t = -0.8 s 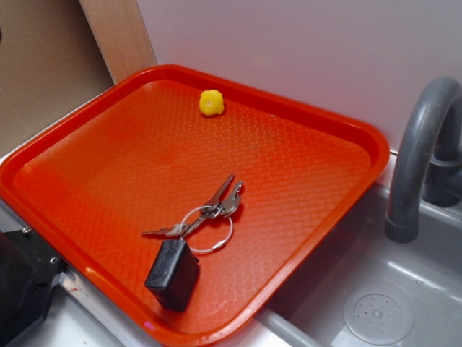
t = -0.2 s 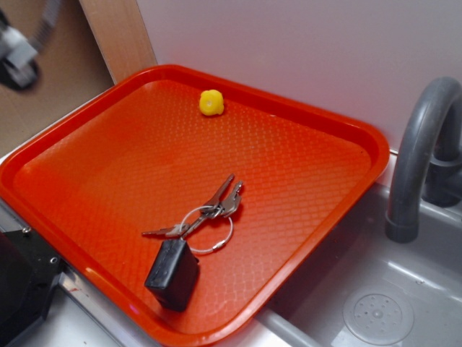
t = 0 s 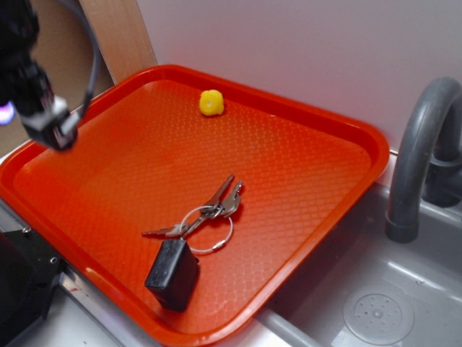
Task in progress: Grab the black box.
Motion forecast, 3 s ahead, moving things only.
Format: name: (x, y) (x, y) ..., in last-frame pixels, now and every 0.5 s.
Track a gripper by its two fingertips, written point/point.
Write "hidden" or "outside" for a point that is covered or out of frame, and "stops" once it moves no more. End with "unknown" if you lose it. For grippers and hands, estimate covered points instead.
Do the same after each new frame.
black box: (172, 275) (172, 275) (172, 275) (172, 275) (172, 275) (146, 185) (120, 94)
robot's right gripper: (8, 107)/(55, 128) (24, 181)/(71, 200) (65, 157)/(120, 159) (123, 224)/(185, 233) (150, 264)/(208, 278) (169, 285)/(205, 294) (129, 155)/(157, 165)

